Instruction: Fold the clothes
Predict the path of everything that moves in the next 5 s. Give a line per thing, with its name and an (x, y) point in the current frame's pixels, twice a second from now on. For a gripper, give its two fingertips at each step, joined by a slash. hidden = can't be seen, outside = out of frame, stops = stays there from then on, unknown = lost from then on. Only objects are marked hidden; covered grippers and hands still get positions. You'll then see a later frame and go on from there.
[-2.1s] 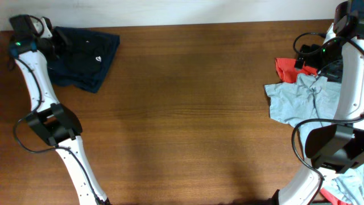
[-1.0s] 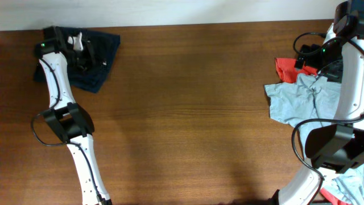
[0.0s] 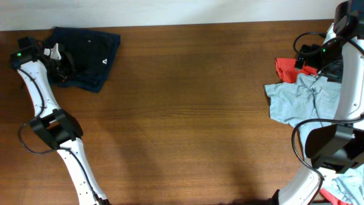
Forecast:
robot's left gripper: (84, 67)/(84, 67) (52, 31)/(61, 22) (45, 33)/(63, 17) stops
robot's right gripper: (297, 69)/(327, 79) (297, 69)/(327, 79) (297, 69)/(327, 79) (297, 69)/(327, 79) (297, 69)/(327, 79) (296, 69)/(327, 79) (240, 71)/(270, 70) (212, 84)/(247, 69) (276, 117)/(320, 99) (264, 128)/(300, 119) (254, 119)/(286, 112)

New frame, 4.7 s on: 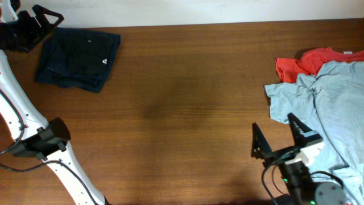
robot's left gripper: (45, 33)/(62, 17) (45, 33)/(62, 17) (45, 33)/(62, 17) (45, 33)/(62, 17) (45, 33)/(62, 17) (45, 33)/(62, 17) (45, 33)/(63, 17) (36, 19)/(69, 7) outside/(61, 61) (31, 91)/(79, 84) (56, 86)/(91, 79)
robot's right gripper: (254, 122)/(288, 113) (260, 118)/(292, 114) (254, 120)/(284, 116) (251, 125)/(279, 123) stops

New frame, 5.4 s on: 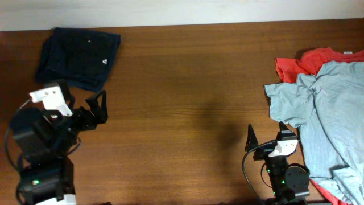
robot's left gripper: (73, 97)/(103, 91) (88, 105)/(117, 106) (88, 122)/(117, 118) (86, 132)/(114, 125) (86, 136)/(115, 129) (89, 132)/(120, 129) stops

